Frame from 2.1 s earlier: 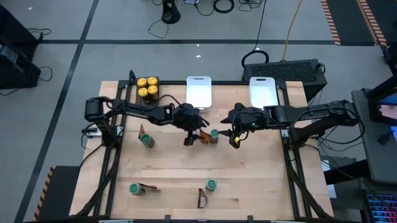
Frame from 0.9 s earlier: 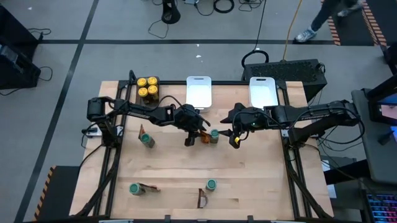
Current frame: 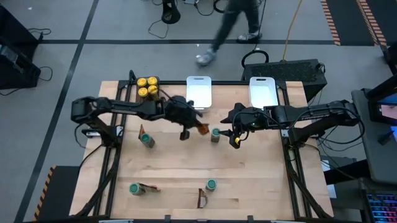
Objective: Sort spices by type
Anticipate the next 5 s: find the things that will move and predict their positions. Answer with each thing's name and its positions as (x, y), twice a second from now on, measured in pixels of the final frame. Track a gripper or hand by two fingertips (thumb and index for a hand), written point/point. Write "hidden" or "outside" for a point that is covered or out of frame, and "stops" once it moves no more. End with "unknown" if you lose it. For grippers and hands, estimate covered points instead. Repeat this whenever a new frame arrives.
orange spice packet: (202, 128) (198, 87) (195, 81) (195, 82) (194, 83) (195, 86) stops
robot's left gripper: (203, 125)/(203, 125) (197, 84)/(197, 84) (194, 78)/(194, 78) (195, 78)/(195, 78) (195, 80)/(195, 80) (195, 83)/(195, 83) (194, 81)/(195, 82) (193, 79)/(195, 83) (189, 75)/(192, 78) (180, 91)/(182, 97) (146, 119)/(152, 123)

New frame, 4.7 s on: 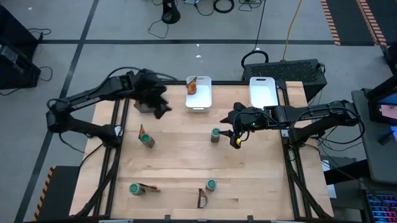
orange spice packet: (142, 133) (142, 133) (142, 133) (142, 133) (142, 133) (143, 132) (152, 121) (176, 99) (194, 89) (197, 92) (192, 94)
robot's left gripper: (169, 103)/(172, 109) (140, 120)/(148, 124) (136, 127)/(144, 131) (138, 130)/(146, 133) (140, 129)/(146, 132) (143, 130)/(143, 130) (152, 121)/(152, 121) (176, 94)/(176, 94) (196, 82)/(196, 82) (196, 88)/(196, 88) (193, 89)/(193, 89)

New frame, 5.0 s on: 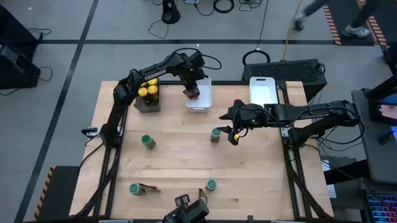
robot's left gripper: (193, 89)/(193, 89) (192, 89)/(192, 89) (192, 87)/(193, 91) (190, 83)/(191, 87) (184, 91)/(185, 96) (163, 129)/(162, 135) (151, 158)/(150, 164) (152, 169)/(150, 176) (150, 185)/(147, 191) stops
robot's right gripper: (217, 128)/(220, 119) (217, 128)/(219, 119) (217, 128)/(219, 120) (217, 128)/(219, 120) (217, 128)/(219, 120) (214, 124)/(215, 114) (213, 120)/(215, 110) stops

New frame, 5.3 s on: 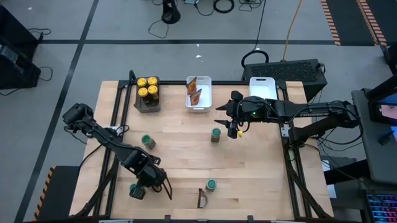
brown spice packet: (150, 186) hidden hidden (193, 95) (199, 88) (203, 83) (203, 84) (202, 85) (202, 87) (205, 89) (206, 89)
tattooed human hand: outside outside outside outside outside (193, 216)/(186, 213) (192, 211)/(185, 207) (191, 205)/(184, 201) (192, 202)/(186, 198) (195, 202)/(188, 197) (196, 201)/(189, 196)
robot's left gripper: (150, 185)/(150, 185) (155, 161)/(155, 161) (175, 114)/(175, 114) (192, 84)/(192, 84) (202, 81)/(202, 81) (205, 72)/(205, 72) (204, 74)/(204, 74) (201, 77)/(201, 77) (203, 79)/(203, 79) (206, 81)/(206, 81) (206, 83)/(206, 84)
robot's right gripper: (215, 120)/(216, 110) (214, 120)/(216, 110) (214, 120)/(216, 111) (214, 122)/(216, 114) (215, 124)/(218, 116) (216, 125)/(220, 117) stops

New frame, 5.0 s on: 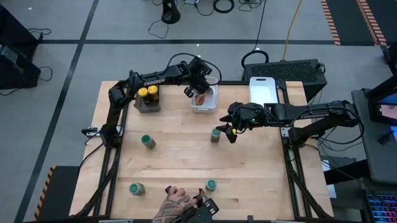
brown spice packet: (202, 198) (202, 198) (202, 198) (202, 198) (202, 198) (202, 198) (202, 198) (202, 198) (202, 198) (202, 191) (199, 155)
robot's left gripper: (206, 83)/(206, 84) (208, 80)/(207, 82) (207, 72)/(205, 78) (194, 76)/(193, 84) (178, 124)/(175, 131) (183, 158)/(186, 163) (193, 185)/(198, 189) (192, 188)/(198, 192) (196, 195)/(202, 199) (199, 197)/(202, 199) (190, 178)/(190, 178)
robot's right gripper: (216, 127)/(220, 120) (216, 127)/(220, 120) (216, 127)/(220, 120) (216, 128)/(220, 120) (216, 128)/(218, 119) (216, 128)/(217, 118) (219, 130)/(219, 120) (225, 136)/(224, 126) (229, 137)/(227, 127) stops

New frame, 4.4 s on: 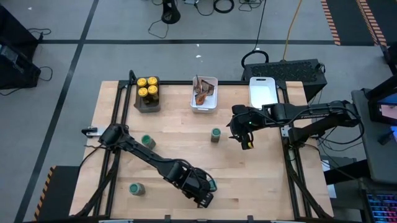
brown spice packet: (202, 198) (200, 162) (197, 126) (194, 89) (201, 92) (206, 94) (205, 95) (204, 96) (205, 97) (207, 99) (208, 100)
tattooed human hand: outside outside outside outside outside outside outside (192, 220)/(186, 218) (199, 219)/(194, 216) (202, 220)/(199, 209) (200, 220)/(190, 212)
robot's left gripper: (198, 197)/(203, 200) (192, 183)/(192, 183) (179, 134)/(179, 134) (191, 90)/(191, 90) (201, 94)/(201, 94) (201, 94)/(201, 94) (197, 92)/(197, 92) (204, 90)/(204, 90) (204, 89)/(204, 89) (206, 91)/(205, 92) (209, 89)/(206, 92)
robot's right gripper: (229, 137)/(227, 127) (229, 137)/(227, 127) (226, 128)/(226, 118) (214, 117)/(217, 109) (216, 110)/(221, 104) (222, 100)/(225, 97) (225, 94)/(225, 94) (225, 95)/(225, 95) (225, 98)/(225, 98) stops

